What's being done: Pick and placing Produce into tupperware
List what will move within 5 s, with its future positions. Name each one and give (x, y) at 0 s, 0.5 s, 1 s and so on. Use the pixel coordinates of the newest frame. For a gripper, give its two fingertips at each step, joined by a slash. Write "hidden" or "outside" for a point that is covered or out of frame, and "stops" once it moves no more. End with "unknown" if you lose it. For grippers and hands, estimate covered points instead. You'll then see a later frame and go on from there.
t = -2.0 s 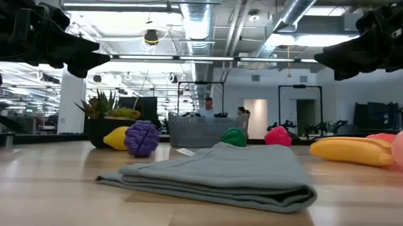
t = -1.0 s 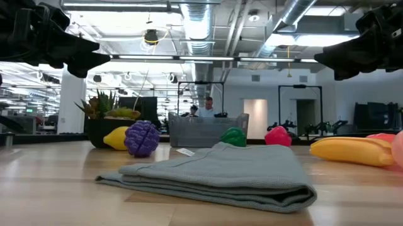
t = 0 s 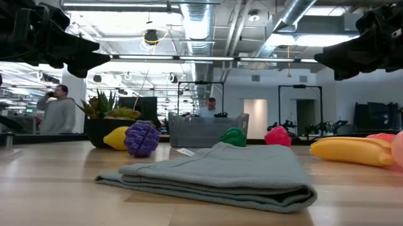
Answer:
robot's left gripper: (109, 59)/(99, 49) (110, 49)/(101, 27) (109, 32)/(98, 7) (111, 51)/(108, 29) (110, 69)/(111, 48) (105, 22)/outside (118, 6)/outside outside outside outside outside
robot's right gripper: (324, 52)/(315, 59) (324, 25)/(315, 38) outside outside outside/(325, 6) outside/(329, 0) outside outside outside outside outside

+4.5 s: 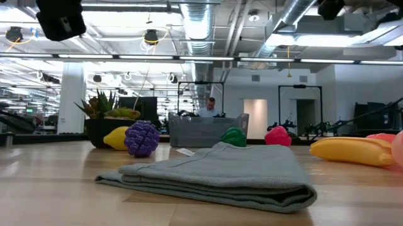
robot's left gripper: outside outside outside (45, 14)/outside (31, 36)/outside (65, 21)/outside (84, 28)/outside (98, 3)/outside (100, 49)/(82, 33) (128, 77)/(113, 76) (129, 85)/(130, 69)

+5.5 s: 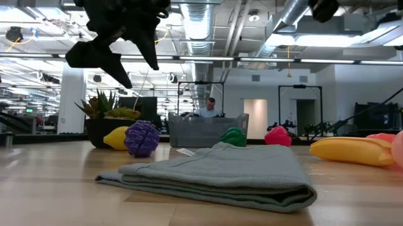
purple toy grapes: (142, 139) (142, 139) (141, 139) (140, 139) (140, 139) (144, 139) (149, 140) (153, 140) stops
robot's left gripper: (132, 87)/(155, 70) (135, 96)/(167, 76) (134, 121)/(174, 99) (119, 123)/(159, 107) (122, 125)/(160, 113) (127, 125)/(164, 112) (131, 142)/(169, 130) (137, 135)/(174, 121) (139, 138)/(175, 123) (138, 151)/(176, 136) (144, 154)/(181, 145)

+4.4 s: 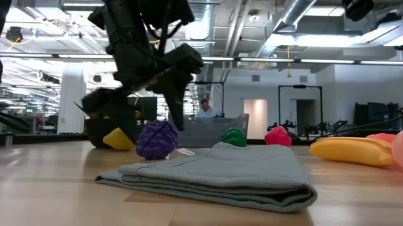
purple toy grapes: (156, 140) (156, 140) (157, 140) (157, 140) (156, 139) (153, 139) (165, 110) (182, 88) (195, 73) (195, 80) (198, 86)
robot's left gripper: (141, 146)/(179, 131) (142, 155)/(181, 146) (149, 153)/(187, 143) (150, 152)/(181, 144) (150, 151)/(176, 145) (148, 151)/(175, 145) (162, 119)/(186, 113) (187, 78)/(205, 73) (192, 78)/(206, 75) (194, 82)/(206, 81) (197, 85)/(207, 83)

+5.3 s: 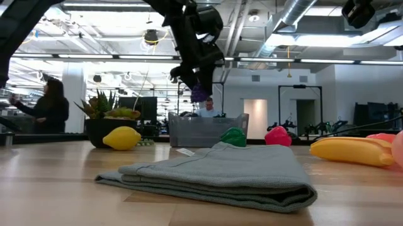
purple toy grapes: (200, 93) (203, 114) (208, 114) (211, 115) (215, 117) (215, 117) (213, 132) (213, 136) stops
robot's left gripper: (200, 96)/(210, 95) (205, 116)/(214, 115) (208, 118)/(217, 116) (212, 117)/(221, 114) (216, 121)/(226, 118) (216, 121)/(226, 118) (213, 122)/(228, 118) (217, 117)/(231, 111) (208, 83)/(220, 76) (206, 46)/(221, 36) (181, 13)/outside

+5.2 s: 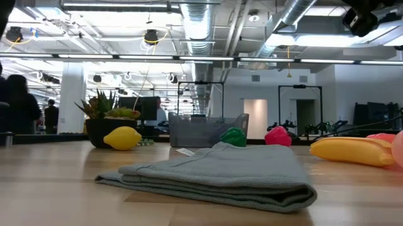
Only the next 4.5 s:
robot's left gripper: outside outside (39, 6)/outside outside outside outside outside outside outside outside

